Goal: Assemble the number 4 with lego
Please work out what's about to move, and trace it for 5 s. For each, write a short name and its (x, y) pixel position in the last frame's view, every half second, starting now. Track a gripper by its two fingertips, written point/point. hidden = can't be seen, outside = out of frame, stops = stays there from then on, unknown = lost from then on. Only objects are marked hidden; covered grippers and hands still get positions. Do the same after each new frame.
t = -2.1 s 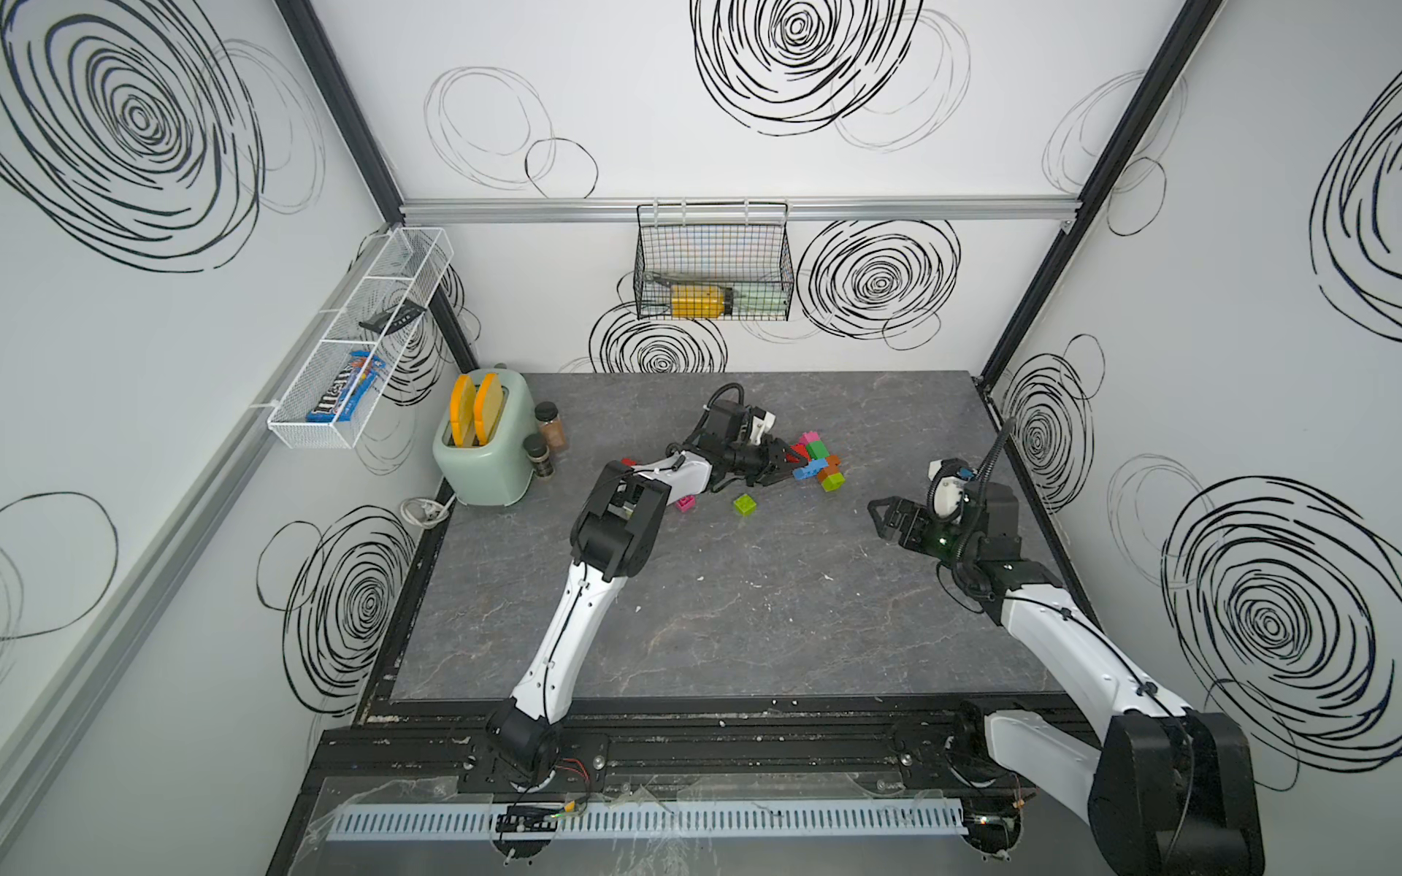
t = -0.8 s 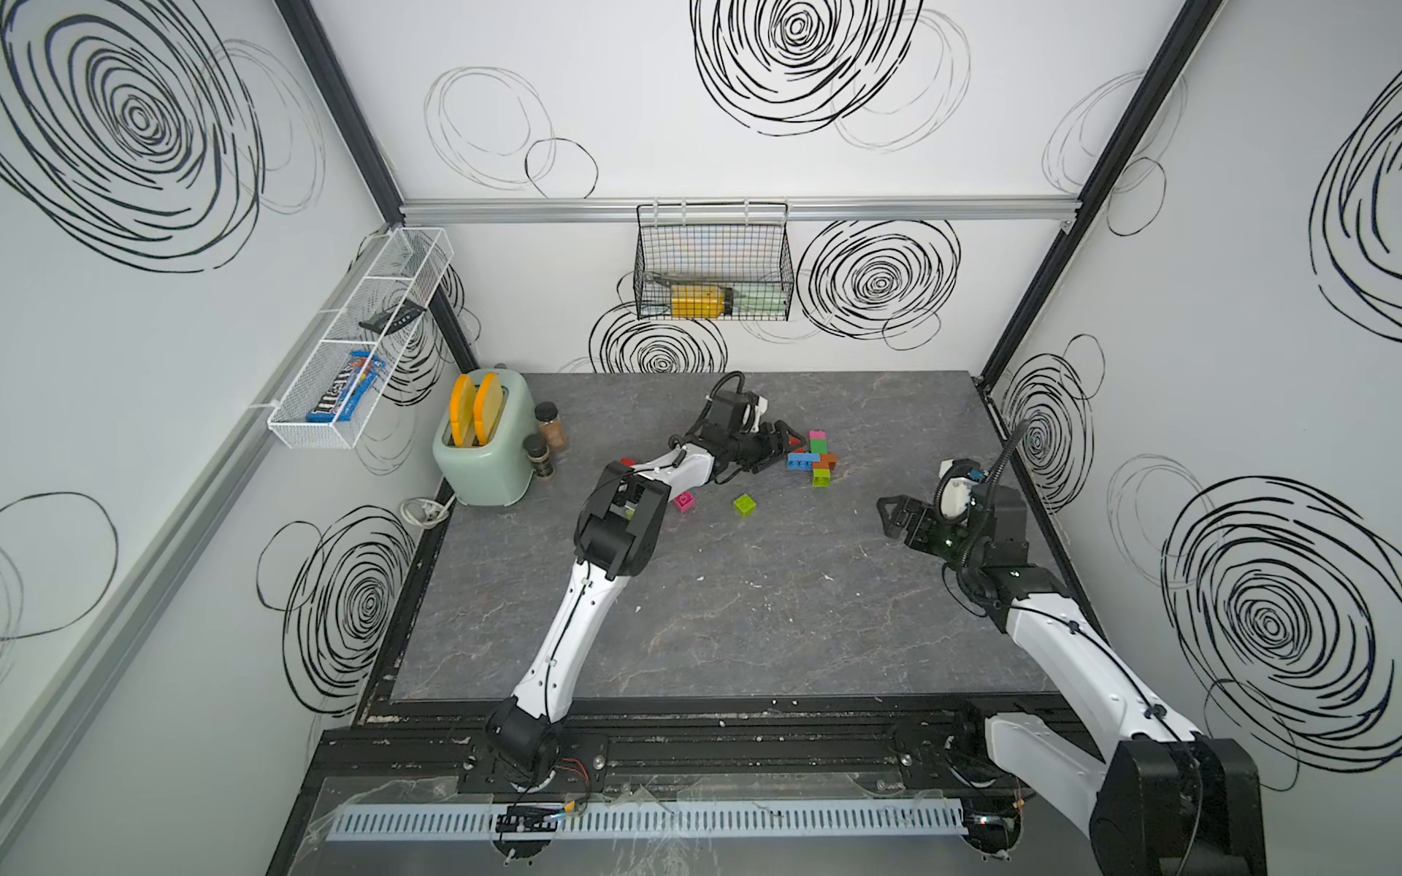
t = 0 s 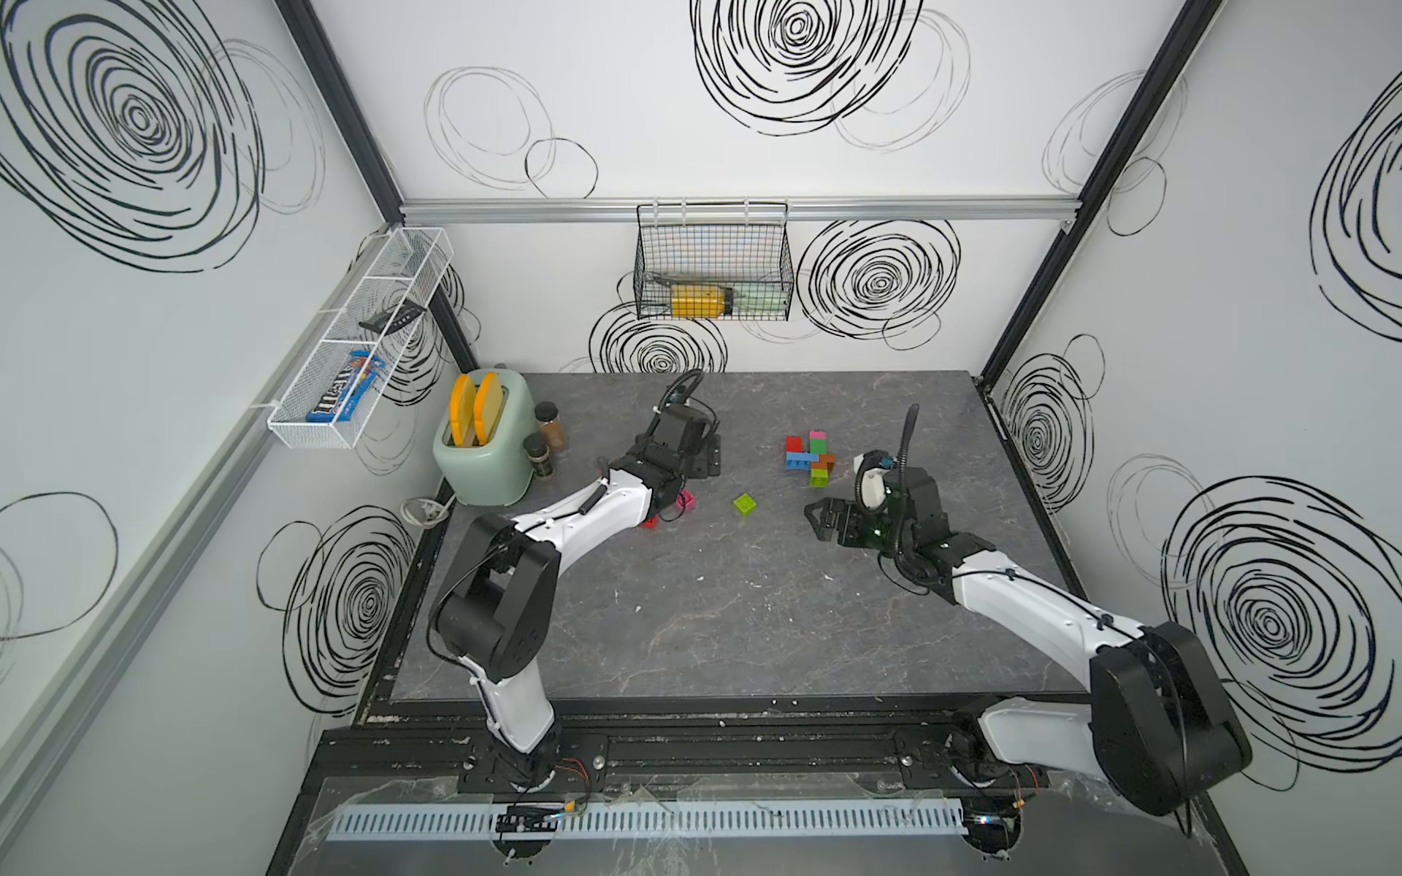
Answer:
pink lego brick: (686, 502) (686, 502) hidden hidden hidden hidden hidden (756, 540) (768, 548) (769, 543) (769, 521)
left gripper: (714, 453)/(712, 475) (673, 473)/(662, 491) (691, 494)/(675, 508) (698, 500)/(681, 511) (697, 502)/(681, 512) (705, 509)/(691, 521) (727, 520)/(724, 533) (756, 533)/(764, 546) (768, 540)/(774, 553) (758, 538)/(758, 560) (714, 523)/(696, 578)
right gripper: (817, 539)/(806, 508) (778, 523)/(765, 499) (768, 529)/(757, 505) (770, 533)/(759, 508) (775, 534)/(765, 508) (785, 526)/(773, 501) (796, 529)/(778, 507) (795, 544)/(774, 525) (785, 550)/(769, 533) (781, 545)/(768, 530) (773, 533)/(763, 517)

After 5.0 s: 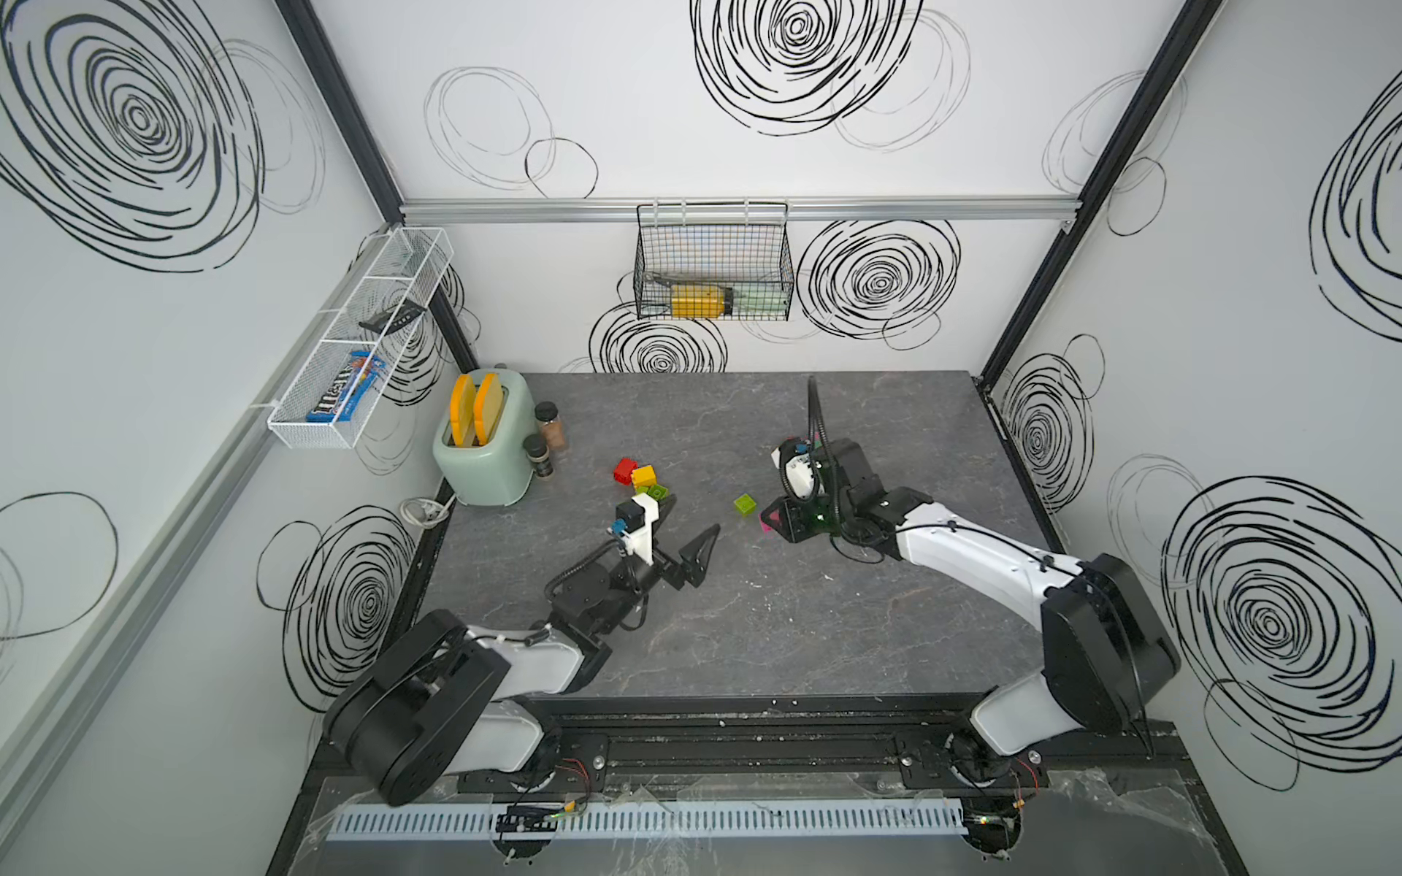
pink lego brick: (769, 521) hidden hidden (756, 572) (756, 572) (756, 572) (756, 572) (756, 572) (756, 572) (756, 572) hidden
left gripper: (719, 526)/(699, 583) (655, 482)/(662, 517) (624, 493)/(633, 523) (631, 493)/(640, 526) (635, 493)/(644, 526) (638, 497)/(646, 528) (640, 501)/(647, 531) (642, 504)/(648, 532) (642, 504)/(648, 532) (647, 497)/(654, 527) (655, 469)/(661, 498)
right gripper: (775, 530)/(765, 515) (740, 569)/(738, 550) (756, 574)/(747, 554) (758, 547)/(740, 521) (745, 528)/(732, 508) (751, 545)/(737, 527) (757, 561)/(742, 545) (763, 576)/(747, 561) (766, 584)/(750, 568) (763, 587)/(747, 569) (752, 585)/(739, 559)

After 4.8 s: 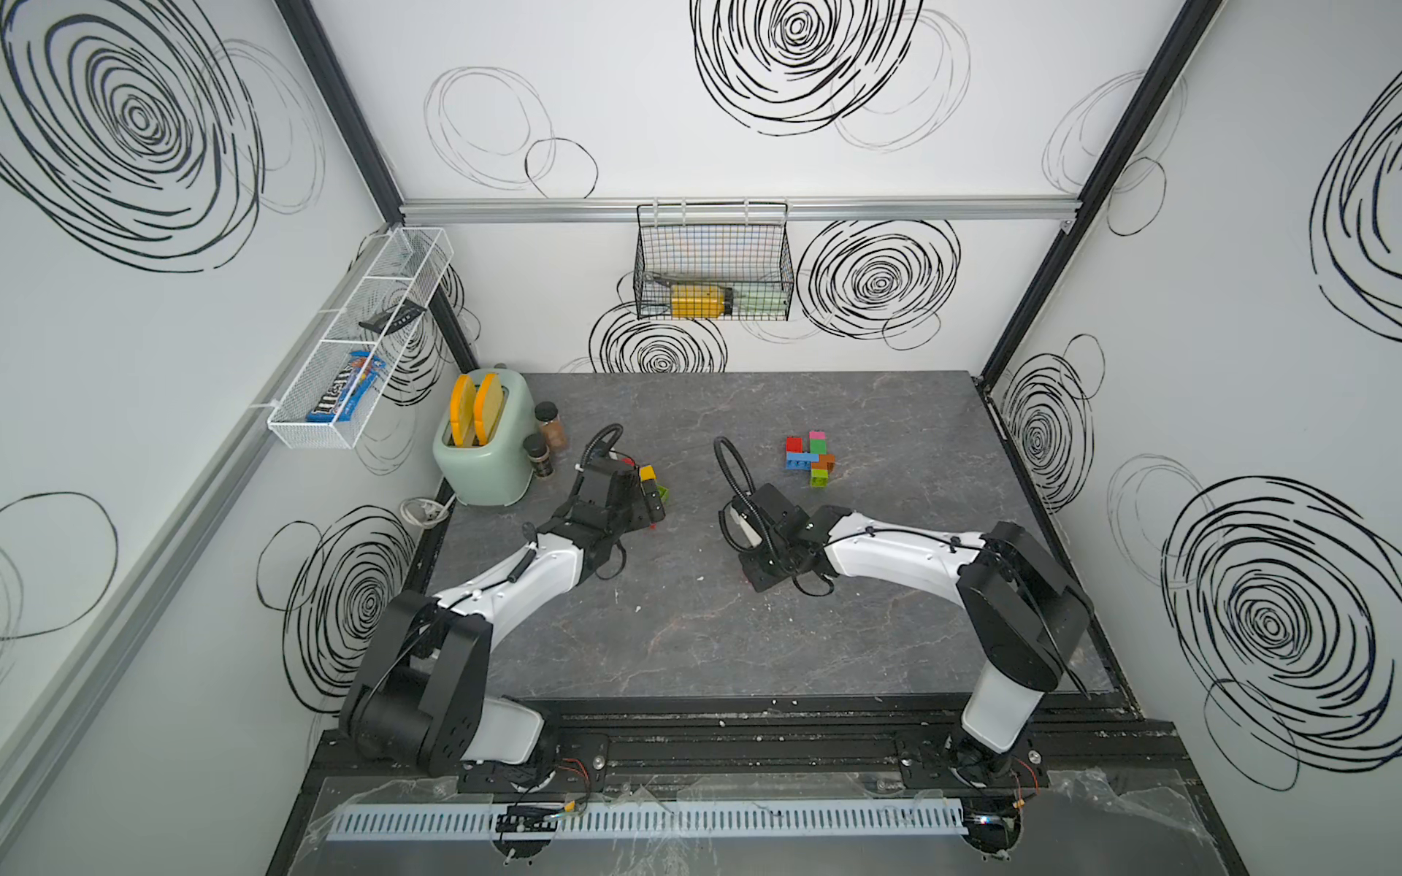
small red lego brick: (648, 517) (648, 517) (648, 517) (667, 526) (695, 539) (718, 550) stops
red lego brick: (624, 471) hidden (624, 477) (646, 505) (673, 519) (693, 529) (688, 524) (685, 521) (684, 521) hidden hidden
yellow lego brick: (644, 477) (644, 477) (644, 477) (668, 483) (685, 487) (699, 491) stops
long lime lego brick: hidden (637, 504) (637, 504) (658, 511) (687, 524) (709, 535) (701, 537) (694, 539) (694, 539) hidden hidden
lime square lego brick: (657, 497) (657, 497) (657, 497) (682, 508) (706, 518) (725, 526) (725, 526) hidden hidden hidden hidden
left gripper: (655, 486)/(662, 519) (655, 442)/(659, 466) (633, 445)/(637, 471) (657, 478)/(658, 507) (684, 512)/(683, 544) (703, 538)/(701, 573) (687, 532)/(688, 565) (676, 521)/(677, 555) (673, 510)/(673, 545) (708, 527)/(704, 548) (720, 534)/(715, 550)
right gripper: (760, 587)/(745, 567) (740, 583)/(729, 547) (793, 558)/(786, 521) (816, 548)/(808, 514) (781, 555)/(768, 529) (751, 561)/(734, 541) (738, 569)/(719, 550) (726, 571)/(710, 552) (722, 553)/(715, 532) stops

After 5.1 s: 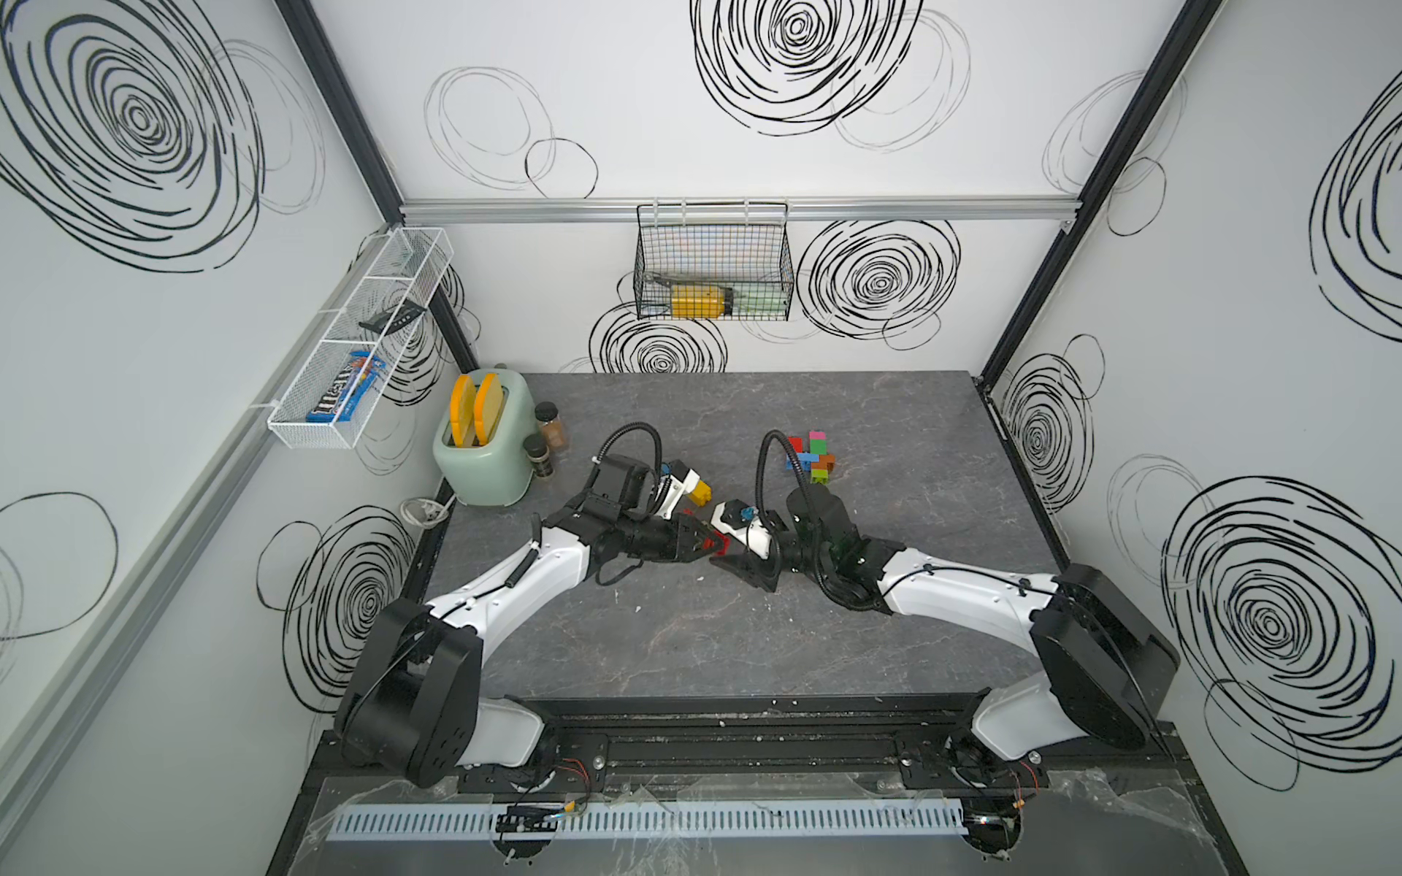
small red lego brick: (719, 543) hidden hidden hidden hidden (699, 609) (697, 608) hidden hidden hidden hidden
left gripper: (721, 534)/(716, 550) (710, 560)/(713, 574) (699, 585)/(710, 598) (707, 596)/(718, 610) (711, 599)/(726, 618) (707, 593)/(728, 609) (661, 543)/(677, 572) (625, 516)/(637, 555) (613, 521)/(627, 558) (615, 523)/(628, 558) (658, 532)/(667, 567)
right gripper: (716, 561)/(721, 537) (762, 556)/(760, 526) (808, 552)/(800, 515) (810, 552)/(803, 513) (813, 551)/(808, 512) (804, 564)/(791, 524) (750, 616)/(724, 585) (718, 639)/(689, 616) (716, 632)/(690, 610) (718, 631)/(691, 610) (743, 602)/(721, 583)

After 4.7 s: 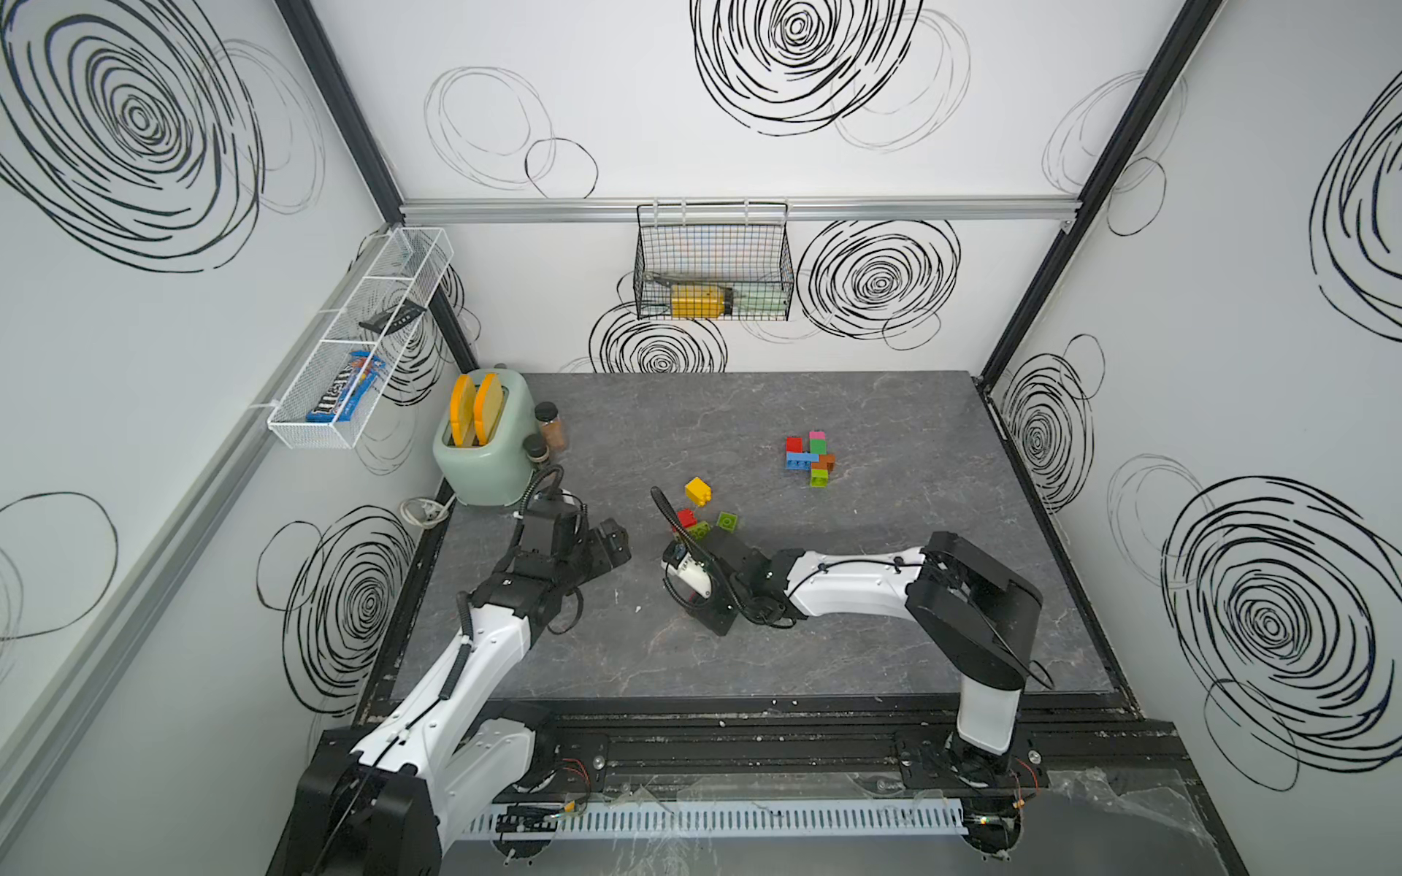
small red lego brick: hidden hidden (779, 541) (771, 550) (766, 552) (760, 552) hidden hidden hidden (746, 560) (746, 558)
left gripper: (616, 523)/(629, 558) (687, 538)/(692, 573) (739, 550)/(735, 580) (747, 555)/(739, 576) (748, 558)/(741, 575) (749, 561)/(743, 574) (746, 561)/(740, 575) stops
right gripper: (719, 631)/(692, 611) (759, 582)/(740, 565) (783, 554)/(768, 539) (776, 562)/(761, 548) (772, 565)/(757, 550) (767, 565)/(751, 550) (768, 567)/(750, 550) (768, 569)/(748, 550) (764, 570)/(744, 551) stops

